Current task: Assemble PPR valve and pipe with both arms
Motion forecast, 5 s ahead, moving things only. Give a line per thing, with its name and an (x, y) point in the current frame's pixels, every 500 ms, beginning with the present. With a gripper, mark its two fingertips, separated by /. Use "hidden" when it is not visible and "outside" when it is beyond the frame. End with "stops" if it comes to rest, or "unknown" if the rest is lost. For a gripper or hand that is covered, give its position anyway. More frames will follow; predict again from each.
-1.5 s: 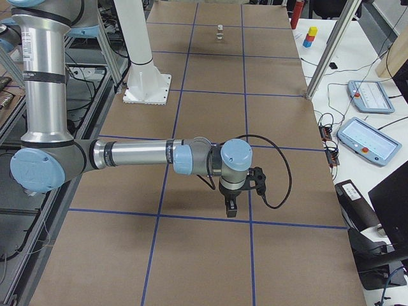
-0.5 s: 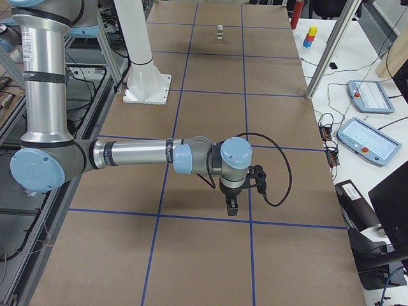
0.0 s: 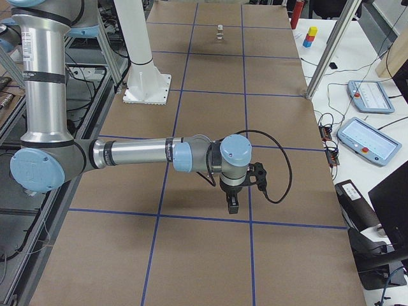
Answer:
white PPR valve: (220, 32) (220, 32) (220, 32) (220, 32) (220, 32) (220, 32) (220, 31) (221, 36) (225, 49) (229, 63) (231, 74)
robot's left gripper: outside (228, 10)/(227, 15) (224, 20)/(222, 26) (223, 25)/(221, 31) (222, 27)/(220, 32) (220, 28)/(218, 33) (219, 30)/(218, 33) (220, 28)/(219, 30) (224, 33)/(224, 36) (226, 56)/(226, 60) (232, 72)/(232, 75)

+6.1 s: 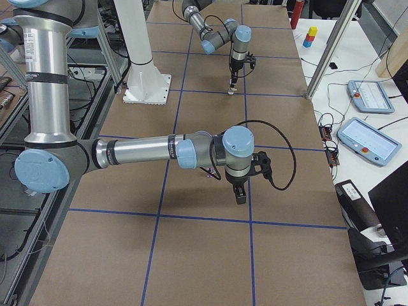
robot's left gripper: (231, 84)/(231, 88) (231, 84)/(231, 89) (231, 84)/(231, 89) (231, 80)/(231, 89) (231, 73)/(231, 81) (230, 62)/(230, 70) stops
robot's right gripper: (234, 178)/(239, 199) (234, 178)/(239, 200) (233, 179)/(239, 201) (234, 178)/(239, 200) (234, 167)/(238, 188) (230, 146)/(233, 164) (221, 152)/(224, 168) (213, 156)/(216, 172) (210, 158)/(213, 173) (208, 162)/(211, 177) (208, 167)/(211, 177)

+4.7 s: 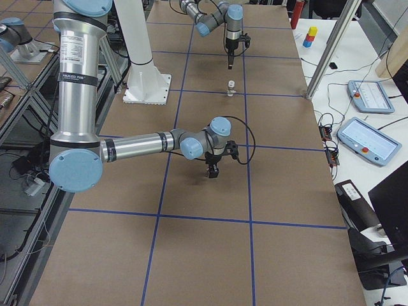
small metal pipe fitting: (210, 172) (210, 172) (211, 171) (224, 153) (237, 135) (237, 112) (235, 88) (234, 83) (233, 79) stops
robot's left gripper: (229, 63)/(229, 70) (229, 63)/(229, 70) (229, 63)/(229, 70) (229, 63)/(229, 70) (230, 56)/(229, 63) (227, 45)/(225, 52) (225, 38)/(222, 45) stops
robot's right gripper: (208, 164)/(211, 177) (208, 169)/(210, 177) (208, 170)/(210, 176) (213, 166)/(215, 170) (232, 139)/(233, 143) (240, 97)/(242, 101) (234, 85)/(235, 89) (231, 81)/(232, 84) (233, 77)/(233, 80) stops

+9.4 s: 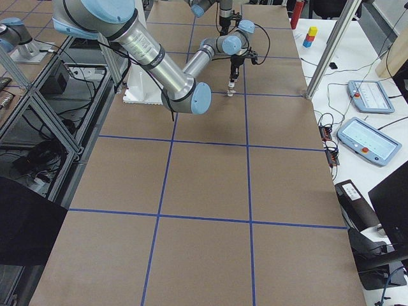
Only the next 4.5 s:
robot's left gripper: (224, 39)/(221, 46) (224, 39)/(221, 46) (225, 38)/(222, 45) (227, 27)/(223, 34) (230, 5)/(225, 11) outside/(226, 3) outside/(226, 0) stops
robot's right gripper: (231, 79)/(232, 82) (231, 78)/(232, 83) (233, 72)/(234, 82) (239, 67)/(240, 78) (240, 128)/(248, 143) (233, 180)/(237, 201) (227, 202)/(231, 225) (231, 205)/(233, 229) (236, 196)/(238, 219) (235, 191)/(236, 214)

